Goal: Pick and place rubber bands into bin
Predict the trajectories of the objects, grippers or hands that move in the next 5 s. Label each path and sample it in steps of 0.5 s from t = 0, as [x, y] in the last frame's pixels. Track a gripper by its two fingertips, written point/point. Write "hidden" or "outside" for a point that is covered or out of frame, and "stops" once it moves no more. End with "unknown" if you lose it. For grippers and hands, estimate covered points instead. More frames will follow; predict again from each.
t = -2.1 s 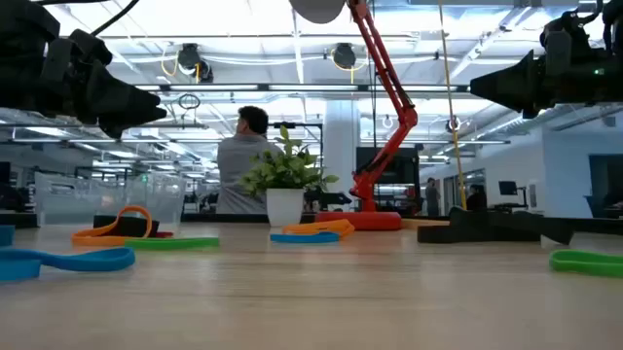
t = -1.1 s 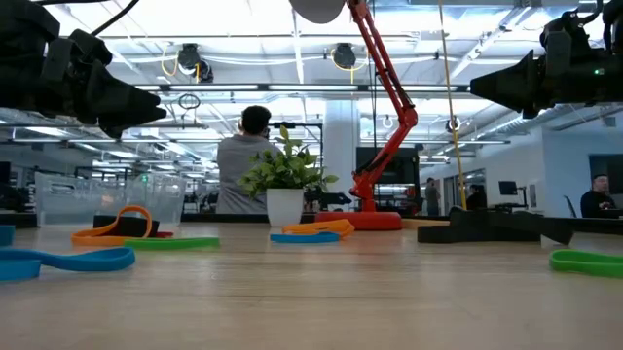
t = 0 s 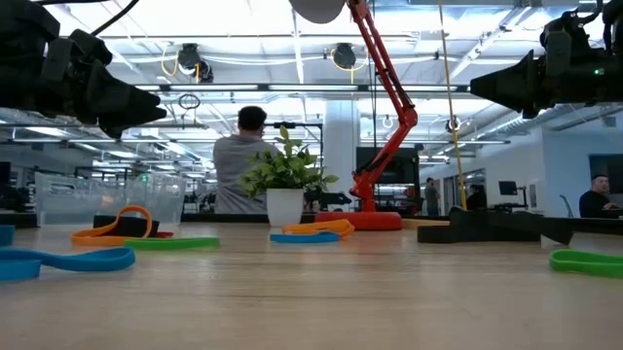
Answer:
robot's left gripper: [166, 115]/[159, 103] [166, 115]/[159, 103] [168, 104]/[162, 91] [172, 77]/[160, 61] [119, 147]/[102, 137] [101, 201]/[77, 199] [120, 195]/[103, 190] [121, 195]/[103, 190] [109, 227]/[90, 231] [109, 227]/[94, 230] [101, 229]/[100, 229]

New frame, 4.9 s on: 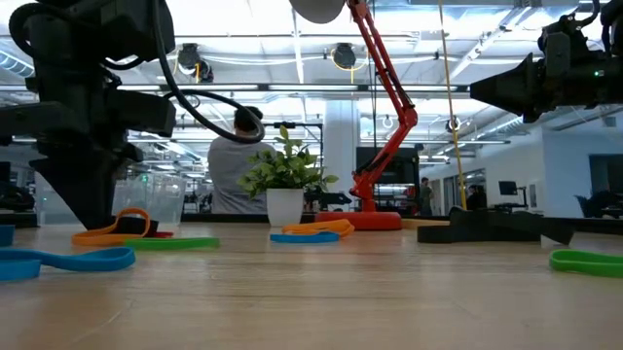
black rubber band: [128, 227] [124, 217] [163, 89] [147, 111] [150, 170] [132, 201] [128, 216] stops
robot's left gripper: [102, 228]/[99, 229] [100, 213]/[99, 213] [150, 93]/[151, 93] [134, 115]/[134, 115] [138, 176]/[139, 176] [116, 214]/[119, 214] [115, 216]/[120, 216] [144, 177]/[157, 176] [179, 132]/[173, 116] [196, 144]/[188, 138] [172, 216]/[162, 217]

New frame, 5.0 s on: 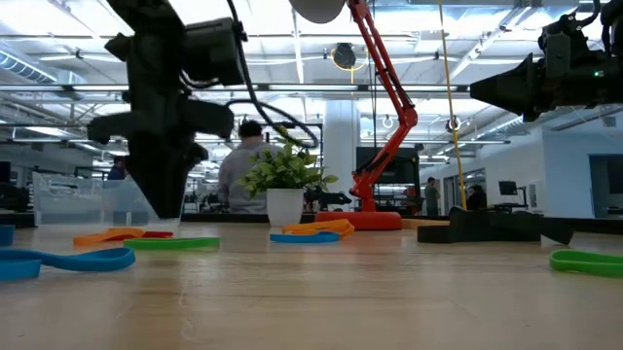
red rubber band: [139, 235] [139, 235] [140, 235] [152, 205] [172, 109] [154, 105] [145, 129] [139, 155] [119, 190] [110, 202] [112, 205]
robot's left gripper: [172, 216]/[162, 217] [162, 237]/[154, 239] [161, 238]/[160, 239] [162, 170]/[162, 170] [181, 49]/[181, 49] [158, 64]/[158, 64] [145, 82]/[145, 82] [146, 112]/[146, 112] [126, 153]/[126, 153] [114, 184]/[114, 184] [116, 187]/[118, 189]

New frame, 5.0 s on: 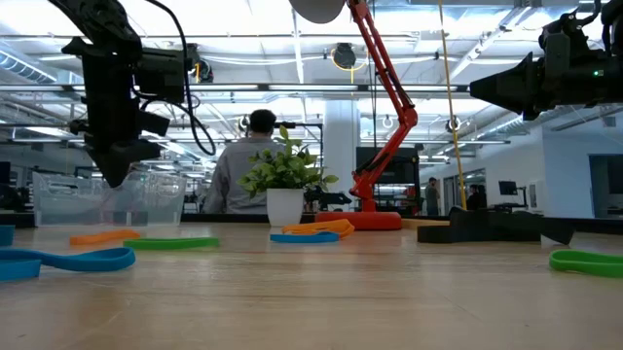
red rubber band: [112, 205] [113, 216] stops
orange rubber band: [104, 237] [104, 237] [104, 237] [104, 237] [104, 237] [104, 237] [104, 237] [103, 238] [114, 207] [161, 91] [146, 121]
robot's left gripper: [116, 187]/[118, 189] [114, 184]/[122, 190] [182, 111]/[186, 104] [171, 100]/[159, 86] [156, 163]/[137, 156] [138, 226]/[116, 229] [133, 243]/[116, 246] [128, 245]/[127, 245] [142, 189]/[141, 189] [171, 59]/[171, 59] [155, 88]/[156, 88]

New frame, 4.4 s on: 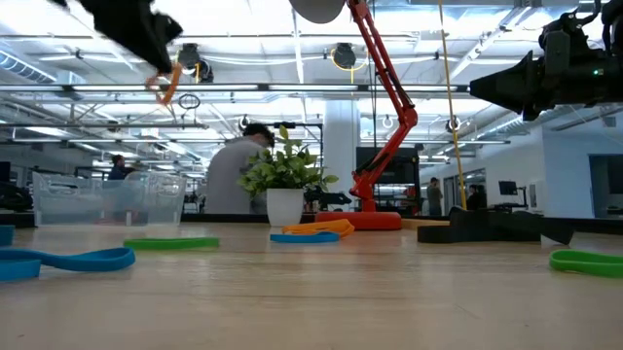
orange rubber band: [164, 85] [149, 115] [134, 146] [119, 176] [119, 184] [119, 192] [120, 199] [120, 211] stops
robot's left gripper: [171, 72]/[170, 72] [166, 78]/[166, 78] [139, 115]/[139, 115] [114, 165]/[114, 166] [113, 191]/[115, 192] [119, 189]/[123, 191] [123, 182]/[137, 187] [170, 127]/[180, 126] [188, 89]/[178, 68] [136, 92]/[102, 71] [52, 158]/[14, 148]

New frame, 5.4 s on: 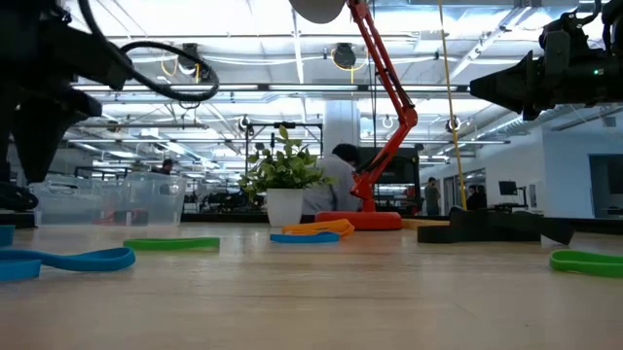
blue rubber band: [5, 235] [5, 230] [5, 233] [5, 235] [5, 235] [10, 227] [74, 154] [127, 93] [115, 100] [109, 135] [108, 171]
robot's left gripper: [34, 180]/outside [16, 225]/outside [17, 235]/outside [19, 235]/outside [3, 239]/outside outside [102, 121]/[102, 120] [163, 51]/[163, 51] [144, 76]/[144, 76] [134, 95]/[134, 96] [124, 137]/[124, 137]

